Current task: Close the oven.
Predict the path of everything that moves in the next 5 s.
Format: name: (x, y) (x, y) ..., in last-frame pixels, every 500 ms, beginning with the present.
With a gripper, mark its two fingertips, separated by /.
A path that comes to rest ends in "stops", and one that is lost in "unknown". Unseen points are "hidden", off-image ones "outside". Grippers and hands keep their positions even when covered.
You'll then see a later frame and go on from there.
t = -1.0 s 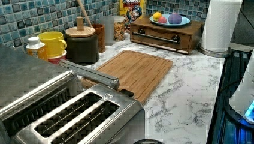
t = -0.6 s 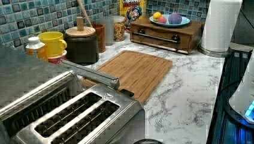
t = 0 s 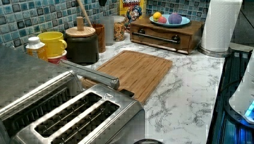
oven door with metal handle: (82, 81) (82, 81) (82, 81) (82, 81) (82, 81) (82, 81) (82, 81) (82, 81) (82, 81) (79, 76) (74, 71)
black robot gripper: (101, 6)/(104, 6) (100, 25)/(102, 26) (99, 38)/(102, 39) (99, 52)/(101, 53) (98, 65)/(101, 66) (95, 69)/(98, 70) (91, 72)/(94, 73) (90, 73)/(93, 74) (91, 72)/(94, 73) (89, 65)/(92, 66) (79, 56)/(83, 57)

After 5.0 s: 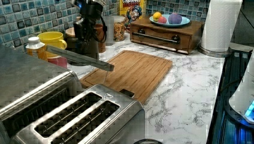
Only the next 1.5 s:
oven door with metal handle: (74, 71) (65, 69) (54, 67) (49, 68)
black robot gripper: (79, 56)/(83, 57) (65, 55)/(68, 56) (52, 59)/(55, 60) (39, 50)/(42, 51)

